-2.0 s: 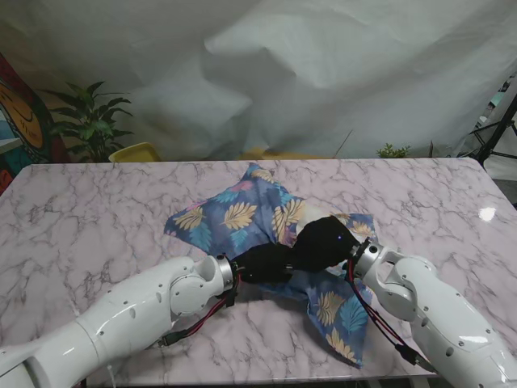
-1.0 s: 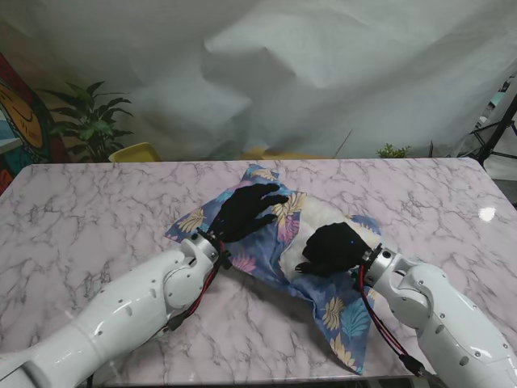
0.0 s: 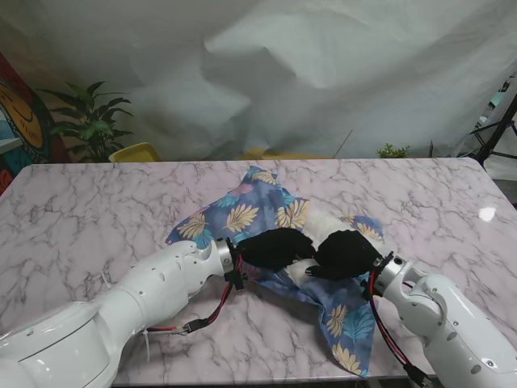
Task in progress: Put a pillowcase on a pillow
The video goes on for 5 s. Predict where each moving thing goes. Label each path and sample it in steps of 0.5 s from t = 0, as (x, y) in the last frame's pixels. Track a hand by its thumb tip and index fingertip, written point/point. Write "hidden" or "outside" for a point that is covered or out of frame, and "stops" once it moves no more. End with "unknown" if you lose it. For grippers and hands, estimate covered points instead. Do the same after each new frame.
blue leaf-print pillowcase: (284, 255) (288, 264) (289, 264) (290, 265) (292, 265) (297, 266) (299, 266) (301, 267) (302, 266) (303, 263) (299, 258)
white pillow: (278, 240) (279, 251) (281, 252) (283, 253) (286, 254) (289, 253) (291, 253) (292, 254) (292, 254) (292, 253) (288, 252)
left robot hand: (299, 260)/(318, 256) (305, 280)/(325, 273) (302, 276)/(322, 271) (292, 285)/(316, 282) (295, 287)/(318, 285) (299, 285)/(319, 280) (301, 283)/(319, 277) (301, 284)/(319, 277) (301, 285)/(319, 278) (301, 284)/(318, 276) (297, 285)/(314, 274)
right robot hand: (307, 272)/(316, 258) (305, 275)/(317, 262) (301, 272)/(310, 265) (306, 278)/(317, 285) (317, 298)/(325, 294) (330, 304)/(347, 292) (340, 305)/(360, 287) (353, 304)/(373, 284) (363, 296)/(382, 275) (369, 276)/(384, 255) (351, 260)/(359, 239)

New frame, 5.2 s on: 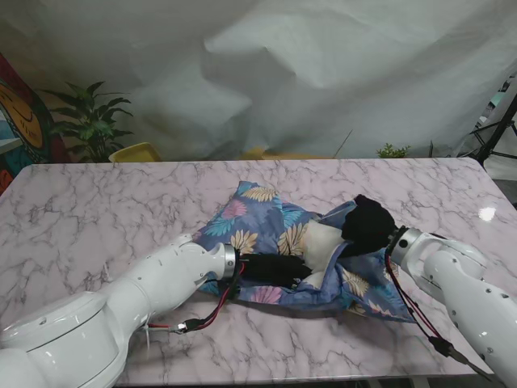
blue leaf-print pillowcase: (296, 256) (292, 260) (290, 261) (284, 260) (279, 258) (269, 256) (266, 256) stops
white pillow: (286, 252) (282, 253) (280, 253) (274, 251) (269, 250) (258, 250) (256, 251) stops
left robot hand: (294, 286)/(312, 273) (294, 285)/(311, 275) (294, 284)/(310, 273) (291, 280)/(308, 269) (285, 274)/(302, 261) (264, 246)/(287, 227) (254, 228)/(288, 210) (253, 244)/(279, 237) (250, 242)/(258, 232) (270, 236)/(277, 224) (273, 240)/(291, 225)
right robot hand: (339, 255)/(344, 235) (323, 280)/(302, 257) (326, 277)/(289, 232) (340, 272)/(318, 232) (326, 276)/(299, 256) (325, 279)/(297, 261) (322, 283)/(296, 265) (326, 280)/(301, 263) (327, 274)/(301, 258) (319, 270)/(294, 253) (317, 266)/(291, 245)

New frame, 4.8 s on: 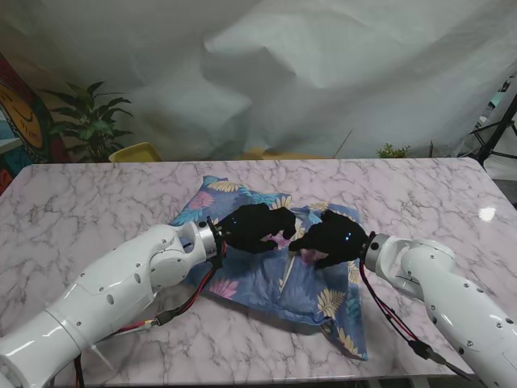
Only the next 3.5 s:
blue leaf-print pillowcase: (263, 256) (262, 256) (261, 256) (259, 252) (255, 249) stops
left robot hand: (276, 245)/(288, 237) (268, 230)/(296, 205) (281, 236)/(299, 225) (287, 243)/(291, 226) (290, 238)/(294, 218) (254, 197)/(254, 171) (202, 209)/(191, 179) (194, 222)/(184, 196)
right robot hand: (316, 266)/(290, 247) (318, 266)/(293, 242) (331, 269)/(311, 243) (328, 273)/(312, 250) (329, 255)/(312, 233) (330, 247)/(325, 207) (355, 247)/(355, 217) (364, 251)/(362, 226)

